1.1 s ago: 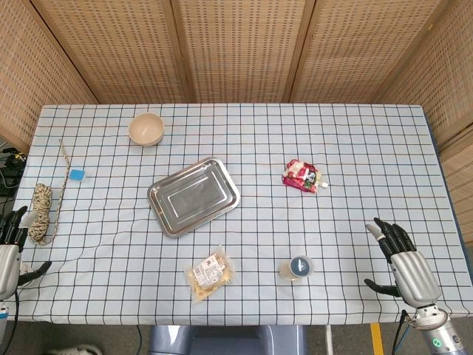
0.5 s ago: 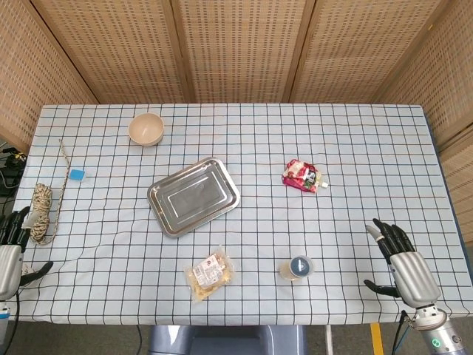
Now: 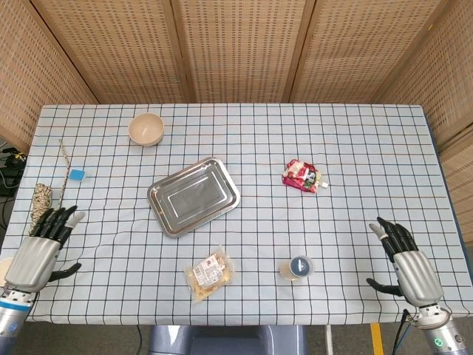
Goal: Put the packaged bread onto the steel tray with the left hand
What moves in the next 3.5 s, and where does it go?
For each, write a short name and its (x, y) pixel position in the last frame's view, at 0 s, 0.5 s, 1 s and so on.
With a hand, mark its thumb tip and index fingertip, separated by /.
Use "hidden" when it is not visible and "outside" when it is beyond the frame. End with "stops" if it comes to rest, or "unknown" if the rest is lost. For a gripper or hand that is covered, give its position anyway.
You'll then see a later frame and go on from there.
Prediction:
packaged bread: (210, 274) (210, 274) (210, 274) (210, 274) (207, 272) (191, 242) (182, 211) (184, 206)
left robot hand: (81, 265)/(84, 214) (134, 277)/(159, 233) (170, 282)/(204, 245) (192, 285)/(226, 253) (195, 283)/(224, 258) (179, 253)/(202, 227) (170, 221)/(190, 189) (167, 212)/(185, 171)
right robot hand: (367, 280)/(370, 225) (372, 277)/(377, 222) (378, 273)/(387, 217) (384, 270)/(397, 213) (386, 270)/(399, 213) (387, 269)/(400, 212) (389, 266)/(403, 210) (388, 265)/(402, 209)

